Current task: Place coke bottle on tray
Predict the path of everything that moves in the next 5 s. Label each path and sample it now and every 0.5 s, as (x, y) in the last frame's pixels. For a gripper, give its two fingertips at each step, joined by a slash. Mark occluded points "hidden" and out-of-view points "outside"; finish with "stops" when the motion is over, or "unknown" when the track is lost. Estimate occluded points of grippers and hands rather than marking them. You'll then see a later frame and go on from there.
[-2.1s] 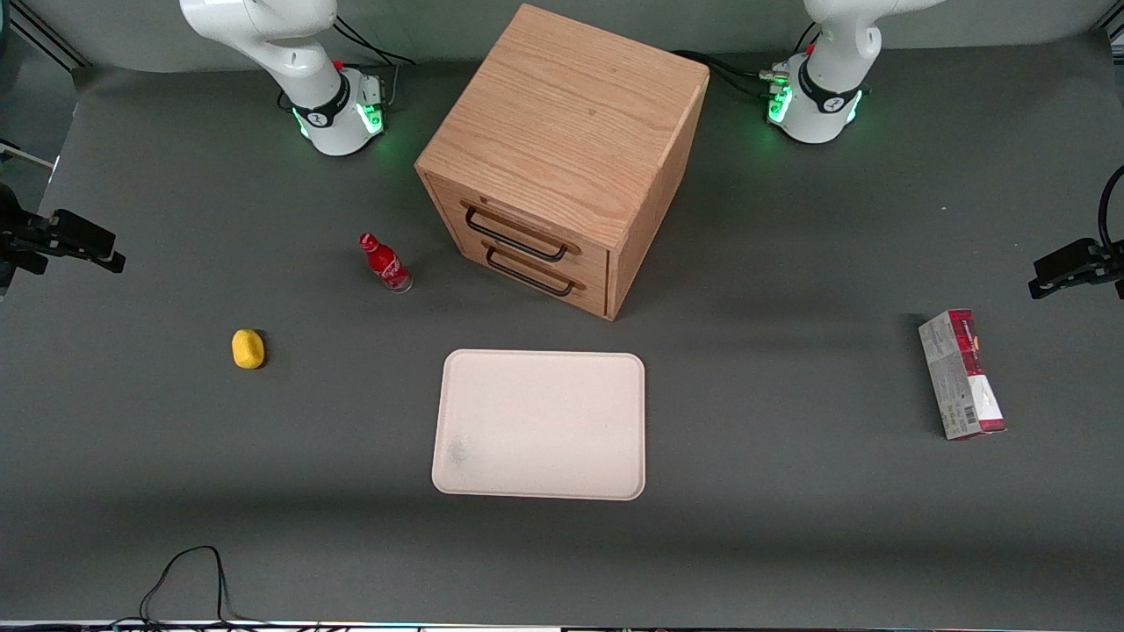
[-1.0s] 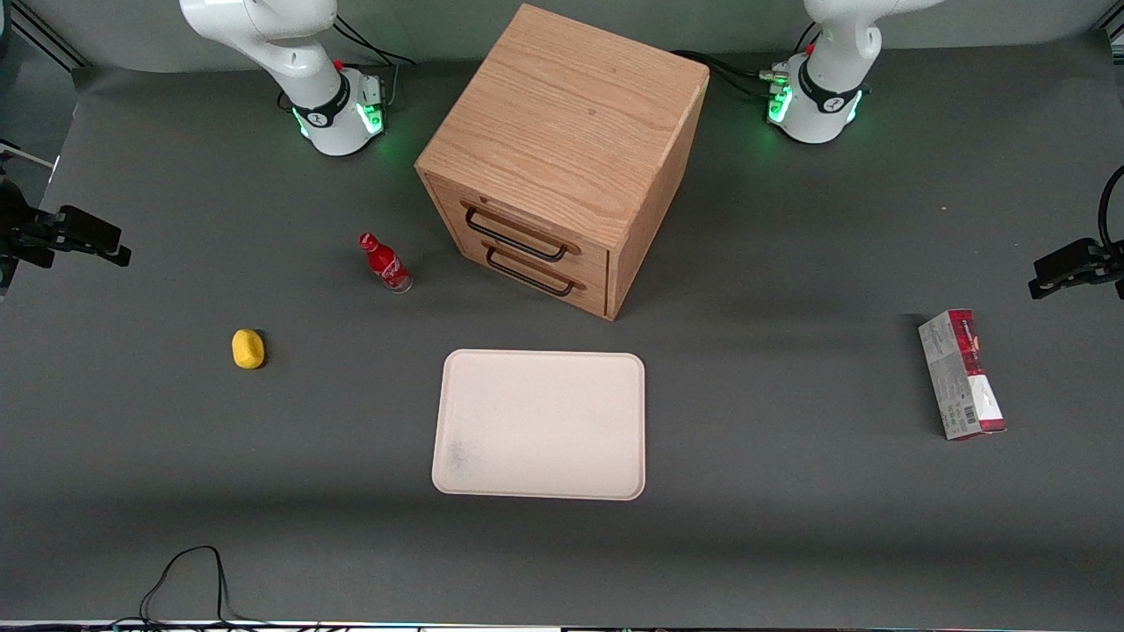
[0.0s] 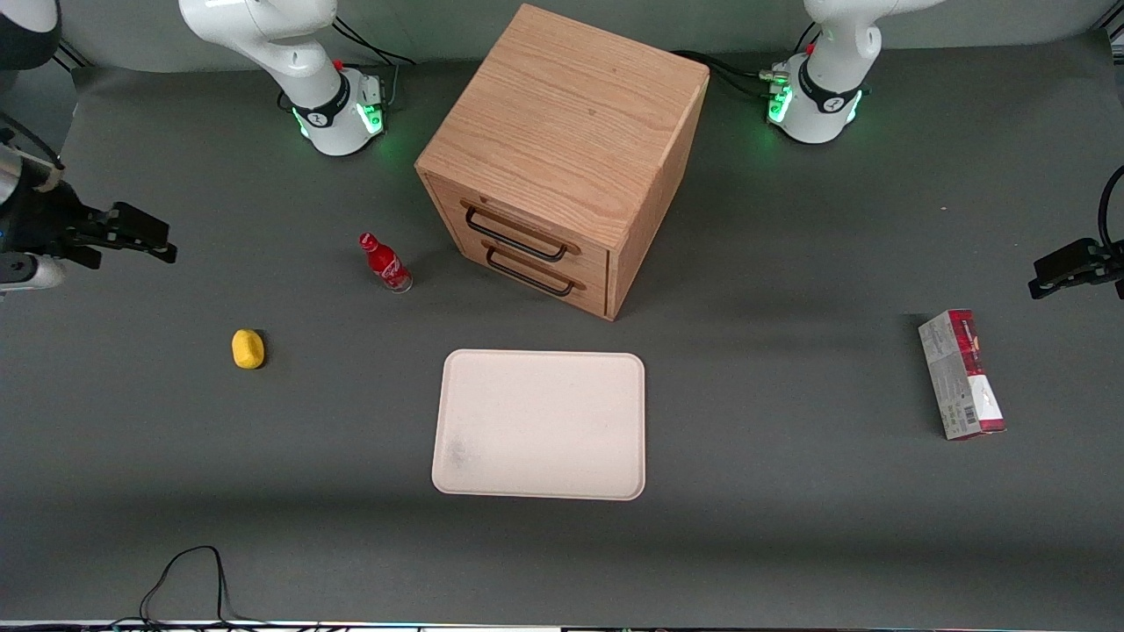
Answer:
red coke bottle: (385, 263) (385, 263) (385, 263) (385, 263) (385, 263) (385, 263) (385, 263) (385, 263) (385, 263) (385, 263) (356, 240)
gripper: (102, 262)/(172, 257) (207, 242)/(275, 241) (255, 213)/(320, 211) (276, 170)/(337, 168) (277, 168)/(336, 166) (313, 212)/(367, 210) (336, 234)/(385, 232) (347, 245)/(394, 244) (355, 247)/(391, 246) (367, 248)/(382, 248) (349, 236)/(366, 236)

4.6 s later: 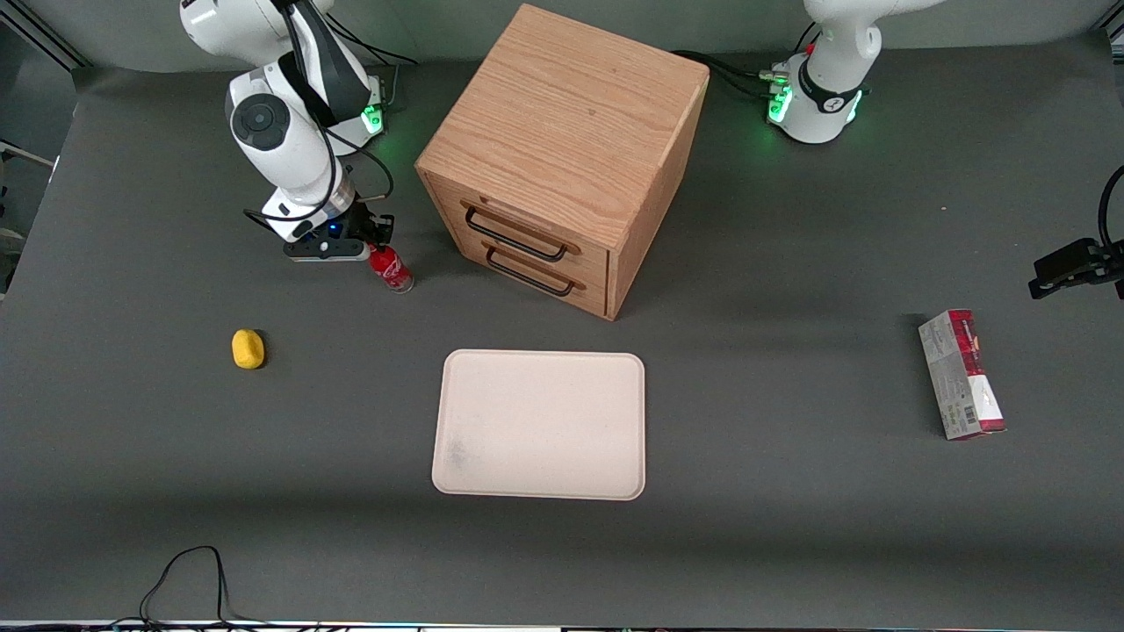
red coke bottle: (385, 263) (348, 233) (312, 203) (336, 236) (377, 287) (416, 337) (432, 370) (448, 404) (460, 429) stops
gripper: (367, 248)/(382, 248) (337, 228)/(355, 228) (278, 177)/(300, 177) (269, 182)/(292, 182) (325, 258)/(349, 257) (387, 316)/(410, 314) (411, 362)/(433, 360) (426, 405)/(446, 404) (440, 419)/(459, 419) (443, 425)/(461, 424) (430, 428)/(475, 427)

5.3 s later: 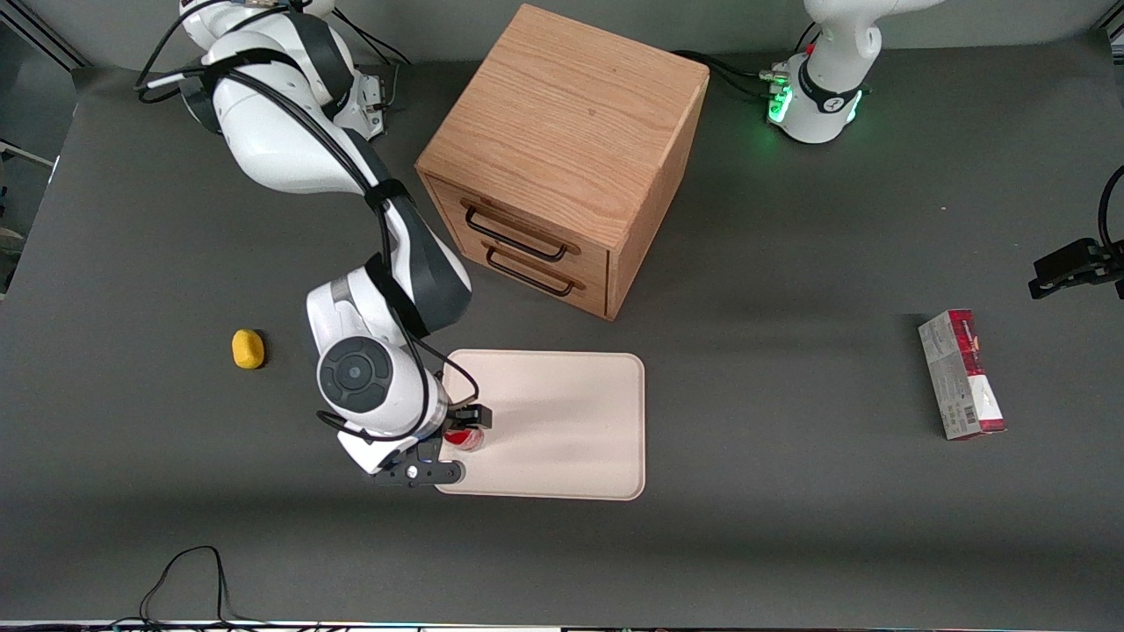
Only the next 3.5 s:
gripper: (421, 427)/(477, 425) (372, 361)/(437, 359) (285, 262)/(357, 264) (221, 234)/(291, 234) (136, 252)/(202, 250) (108, 250)/(175, 248) (94, 250)/(160, 250) (98, 248)/(164, 248)

